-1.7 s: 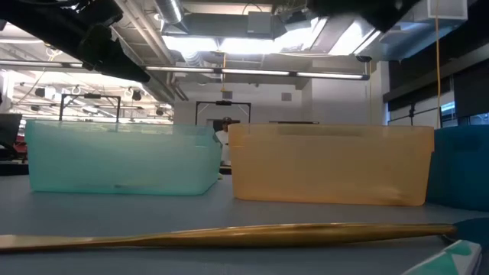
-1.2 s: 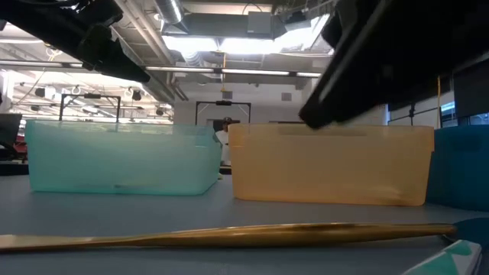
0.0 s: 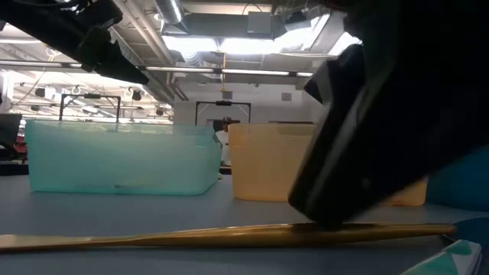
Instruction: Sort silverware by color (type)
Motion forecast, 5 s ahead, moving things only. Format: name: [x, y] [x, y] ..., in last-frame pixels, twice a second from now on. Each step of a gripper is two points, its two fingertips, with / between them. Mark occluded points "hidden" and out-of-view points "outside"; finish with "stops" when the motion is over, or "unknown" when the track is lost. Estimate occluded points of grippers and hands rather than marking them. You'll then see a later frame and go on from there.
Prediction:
gold knife: [210, 237] [216, 239] [219, 241] [217, 243] [215, 243] [204, 241] [203, 238] [200, 218] [194, 149] [187, 80] [164, 54]
robot's right gripper: [315, 209]/[300, 201] [319, 268]/[302, 248] [305, 259]/[301, 253] [305, 259]/[304, 258] [304, 259]/[303, 258] [286, 235]/[286, 234] [283, 231]/[283, 231] [288, 204]/[288, 204] [284, 76]/[284, 76] [228, 57]/[228, 57] [184, 55]/[184, 55]

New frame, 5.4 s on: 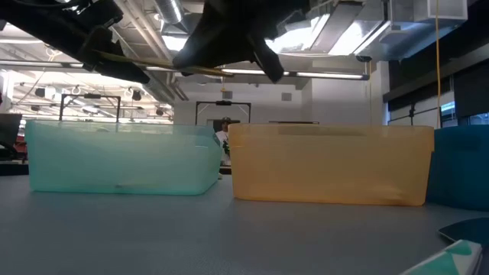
gold knife: [163, 65] [169, 73] [165, 89] [160, 106] [160, 132] [161, 160] [157, 160] [157, 160] [155, 168] hidden hidden
translucent orange bin: [331, 164] [331, 164] [331, 164] [331, 164] [331, 164] [331, 164] [331, 164] [331, 164] [329, 164] [318, 164] [316, 164]
robot's left gripper: [148, 80]/[149, 80] [147, 79]/[149, 80] [144, 76]/[147, 80] [144, 76]/[147, 80] [144, 77]/[147, 80] [145, 77]/[147, 80] [145, 77]/[147, 80] [145, 77]/[147, 80] [145, 77]/[147, 80] [147, 76]/[148, 78] [144, 61]/[144, 60]
robot's right gripper: [182, 69]/[182, 69] [185, 74]/[185, 74] [188, 78]/[188, 78] [175, 89]/[175, 89] [171, 132]/[171, 132] [169, 144]/[170, 145] [165, 142]/[169, 144] [164, 142]/[169, 145] [163, 141]/[170, 145] [149, 125]/[165, 137] [140, 105]/[156, 120]

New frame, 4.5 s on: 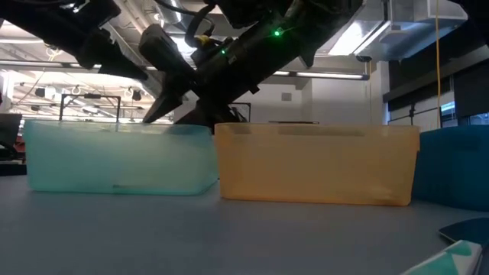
robot's left gripper: [147, 76]/[148, 78] [143, 60]/[144, 59] [135, 43]/[134, 38] [119, 41]/[117, 35] [118, 41]/[117, 35] [118, 42]/[117, 36] [118, 42]/[117, 36] [118, 42]/[117, 36] [119, 36]/[118, 29] [129, 18]/[130, 8] [154, 8]/outside
robot's right gripper: [148, 124]/[164, 136] [141, 102]/[156, 117] [165, 47]/[176, 61] [191, 72]/[200, 81] [201, 70]/[207, 78] [200, 112]/[208, 117] [196, 148]/[205, 153] [192, 145]/[201, 150] [189, 142]/[198, 147] [192, 94]/[199, 99] [221, 68]/[227, 73]

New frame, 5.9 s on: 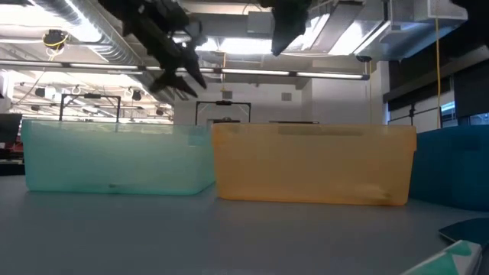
robot's left gripper: [198, 94]/[205, 87] [199, 132]/[208, 125] [192, 142]/[202, 136] [189, 157]/[200, 152] [192, 168]/[204, 163] [190, 170]/[202, 166] [190, 170]/[202, 166] [194, 181]/[206, 176] [192, 181]/[202, 178] [193, 180]/[197, 178] [202, 178]/[204, 177]
robot's right gripper: [273, 53]/[275, 56] [296, 61]/[298, 65] [302, 77]/[304, 80] [293, 71]/[295, 75] stops

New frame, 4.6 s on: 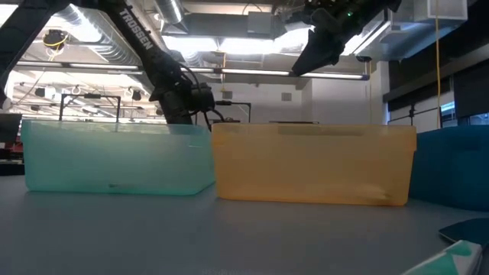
cream-handled silver utensil: hidden hidden hidden hidden hidden hidden hidden hidden hidden [288, 79] [301, 64]
robot's left gripper: [194, 180]/[197, 179] [204, 177]/[206, 176] [214, 174]/[216, 173] [212, 175]/[217, 173] [212, 177]/[220, 175] [210, 181]/[218, 180] [210, 184]/[213, 184] [224, 175]/[227, 175] [262, 127]/[265, 126] [286, 81]/[288, 80] [302, 63]/[304, 62]
robot's right gripper: [293, 71]/[295, 75] [293, 71]/[295, 75] [293, 71]/[295, 75] [293, 71]/[295, 75] [293, 71]/[295, 75] [293, 71]/[295, 75] [293, 71]/[295, 75] [294, 69]/[297, 72] [311, 38]/[314, 43] [316, 37]/[321, 43] [315, 34]/[321, 40]

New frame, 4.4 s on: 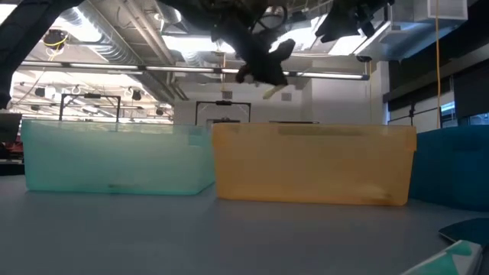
cream-handled silver utensil: [287, 81] [299, 66] [312, 52] [318, 44] [320, 41] [320, 40] [320, 41] [321, 43] [348, 44] [380, 63] [419, 76]
robot's left gripper: [282, 86]/[285, 85] [299, 66]/[302, 65] [312, 54]/[314, 52] [318, 44]/[321, 41] [320, 41]/[323, 39] [320, 41]/[322, 39] [320, 42]/[323, 38] [315, 49]/[322, 42] [307, 66]/[313, 57] [276, 71]/[281, 65] [236, 61]/[238, 57]
robot's right gripper: [316, 37]/[321, 42] [315, 34]/[321, 40] [317, 37]/[324, 44] [319, 40]/[327, 47] [318, 40]/[326, 47] [319, 41]/[321, 43] [318, 40]/[318, 40] [319, 41]/[319, 41] [342, 46]/[343, 46] [372, 62]/[372, 62] [402, 72]/[402, 73]

